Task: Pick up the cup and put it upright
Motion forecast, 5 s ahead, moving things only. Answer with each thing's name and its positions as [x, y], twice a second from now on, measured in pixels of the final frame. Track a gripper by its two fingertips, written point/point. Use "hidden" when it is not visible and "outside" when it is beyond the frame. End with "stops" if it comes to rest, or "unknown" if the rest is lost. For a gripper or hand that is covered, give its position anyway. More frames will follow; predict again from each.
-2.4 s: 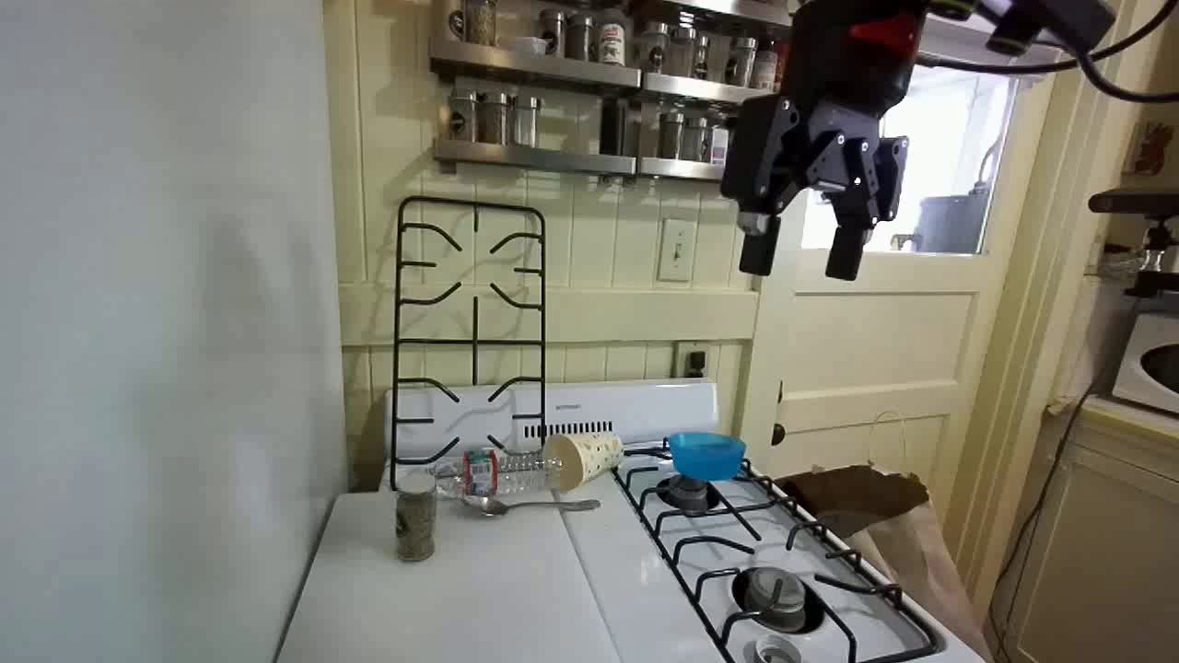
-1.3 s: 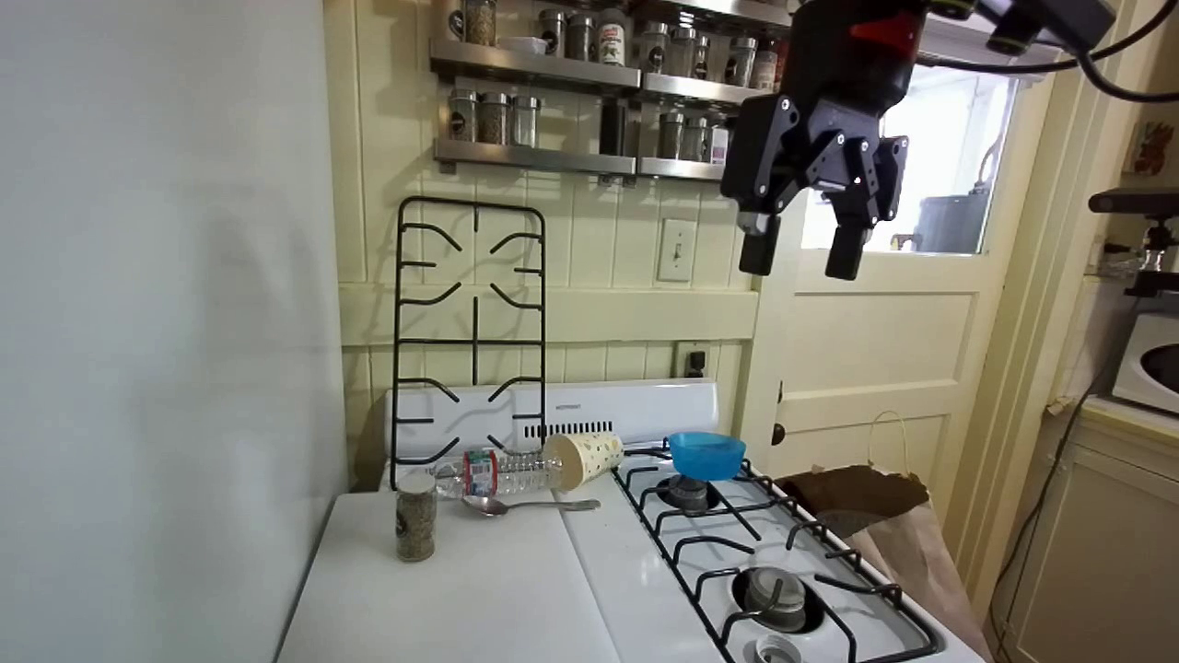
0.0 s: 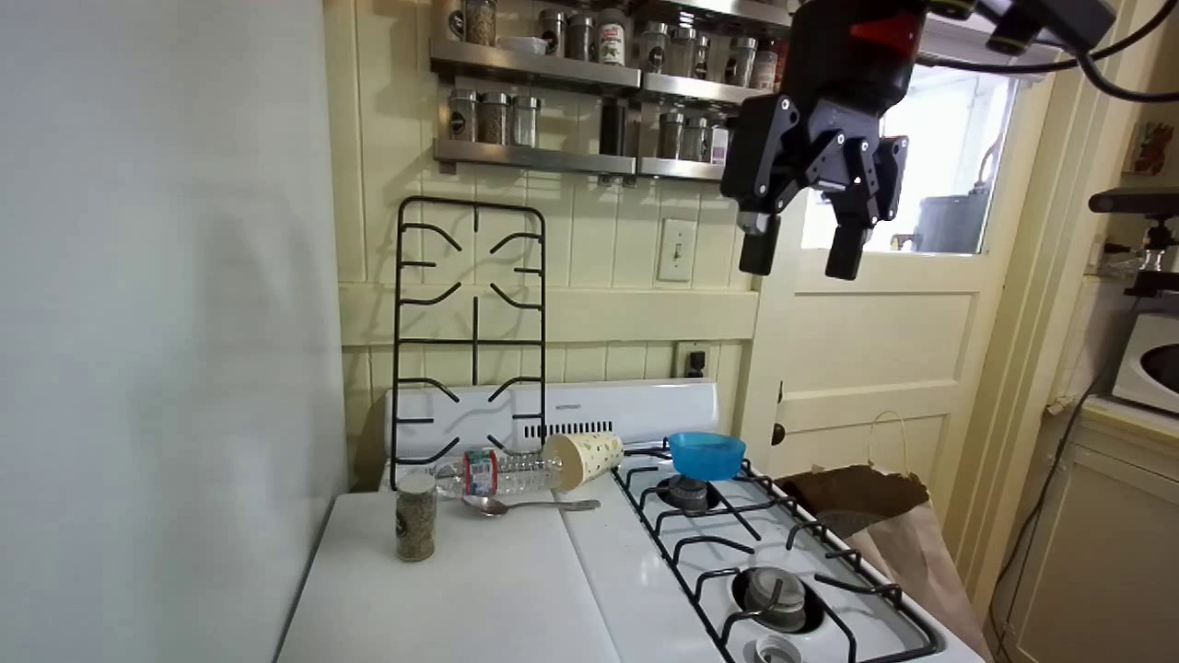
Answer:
gripper: [835, 280]/[757, 277] [835, 280]/[757, 277] [835, 280]/[757, 277] [834, 280]/[756, 277] [748, 305]/[672, 292] [632, 353]/[558, 338] [704, 408]/[634, 410] [728, 418]/[659, 424] [688, 407]/[623, 411] [685, 408]/[620, 411] [650, 413]/[588, 426]

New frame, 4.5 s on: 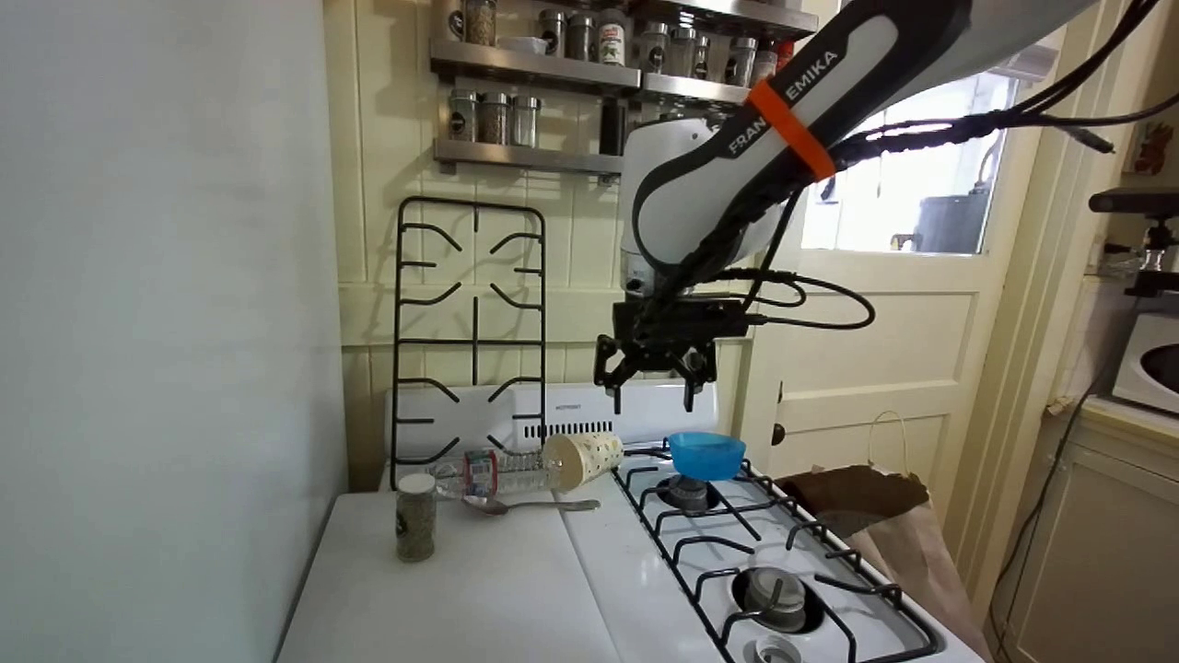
patterned paper cup: [582, 459] [582, 459] [582, 459] [582, 458] [582, 457] [584, 458] [587, 457] [574, 443] [552, 407] [473, 427] [423, 462]
gripper: [685, 407]/[621, 411] [645, 415]/[584, 428] [617, 427]/[558, 447] [635, 421]/[579, 444] [622, 416]/[569, 439] [613, 426]/[562, 451] [616, 431]/[581, 449] [603, 429]/[596, 433] [584, 396]/[583, 397] [507, 411]/[505, 411] [427, 466]/[426, 466]

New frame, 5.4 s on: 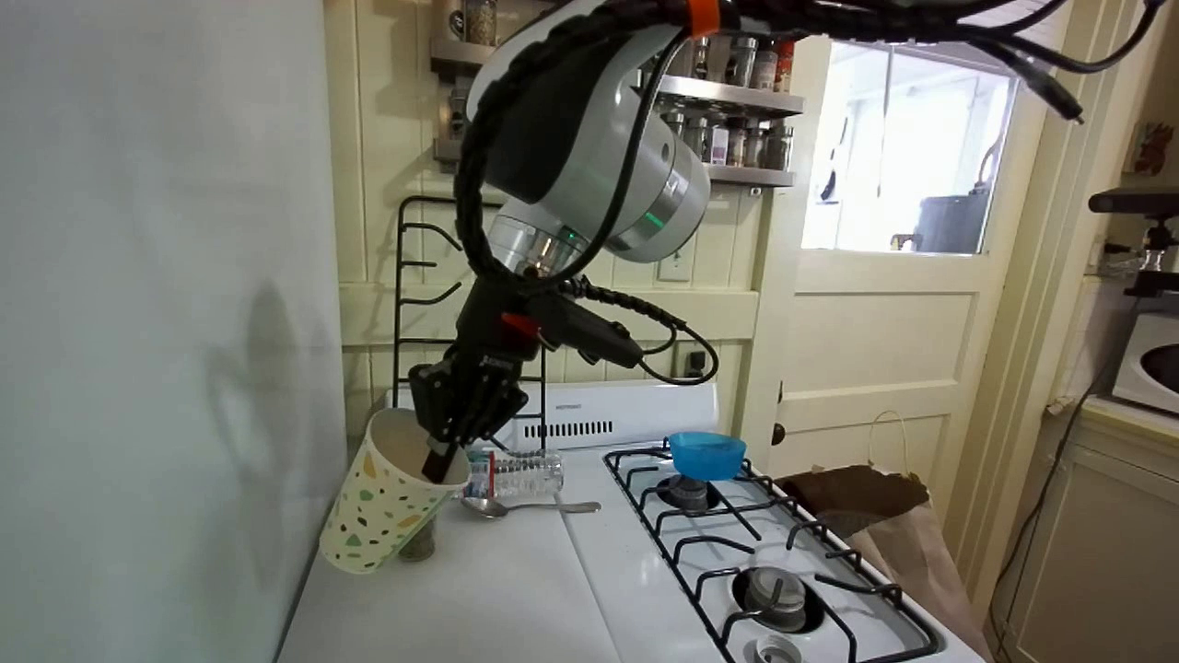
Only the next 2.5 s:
patterned paper cup: [390, 492] [438, 528] [486, 564] [503, 589] stops
gripper: [438, 478]/[436, 479] [518, 535]/[516, 535] [529, 546]/[527, 546] [556, 559]/[537, 562] [582, 536]/[514, 544] [602, 438]/[522, 436]

